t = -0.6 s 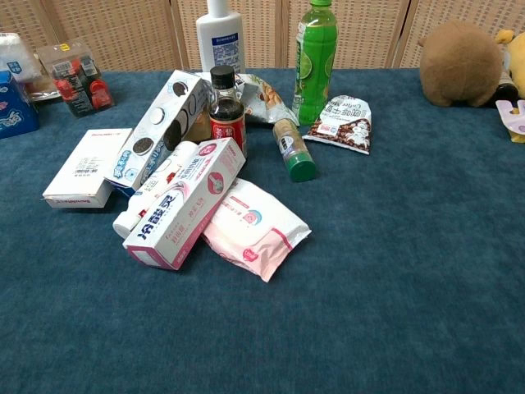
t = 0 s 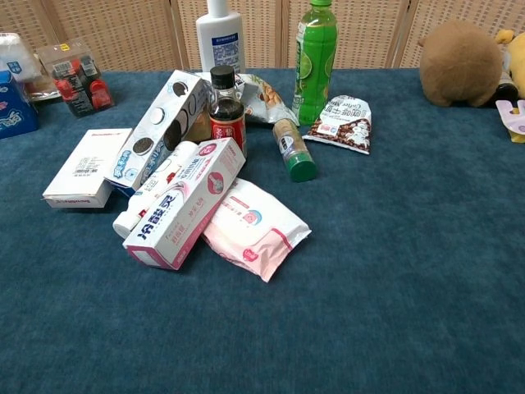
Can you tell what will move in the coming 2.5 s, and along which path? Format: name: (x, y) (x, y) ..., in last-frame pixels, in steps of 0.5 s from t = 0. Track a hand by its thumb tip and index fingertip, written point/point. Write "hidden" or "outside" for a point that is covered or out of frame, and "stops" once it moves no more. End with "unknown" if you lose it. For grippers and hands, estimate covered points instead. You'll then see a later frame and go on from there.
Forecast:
white medicine box: (89, 167) (89, 167) (89, 167) (89, 167) (84, 167) (49, 98)
five-fingered robot hand: outside (6, 154)/(94, 98) (42, 165)/(132, 127) (60, 172)/(136, 142) (52, 172)/(122, 151) (18, 100)/(90, 78)

